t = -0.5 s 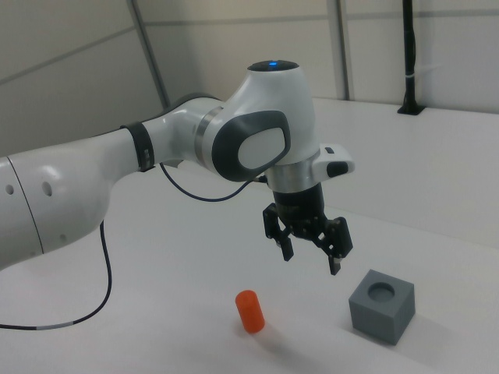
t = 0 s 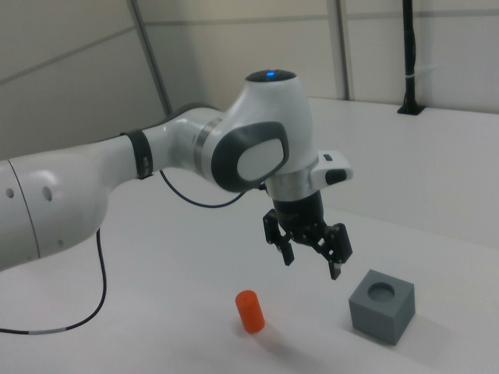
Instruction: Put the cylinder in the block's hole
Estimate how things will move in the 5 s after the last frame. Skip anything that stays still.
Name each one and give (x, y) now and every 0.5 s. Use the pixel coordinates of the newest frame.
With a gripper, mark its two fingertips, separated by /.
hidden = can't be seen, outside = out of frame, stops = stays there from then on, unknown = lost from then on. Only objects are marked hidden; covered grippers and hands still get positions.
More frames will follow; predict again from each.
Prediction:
orange cylinder: (250, 311) (250, 311) (250, 311) (250, 310) (250, 310) (280, 294) (318, 275) (354, 262) (376, 275) (380, 283) (380, 283)
gripper: (335, 276)/(292, 264) (297, 284)/(256, 274) (265, 295)/(227, 289) (267, 308)/(231, 305) (259, 306)/(239, 305) (280, 272)/(259, 267) (330, 265)/(309, 256) (366, 261)/(345, 252) (390, 278)/(368, 268) (391, 282)/(370, 272) (395, 282)/(363, 267)

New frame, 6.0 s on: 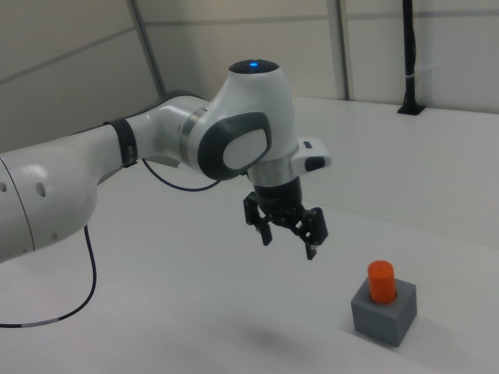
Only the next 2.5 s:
gripper: (310, 256)/(270, 244) (299, 248)/(258, 240) (295, 249)/(254, 240) stops

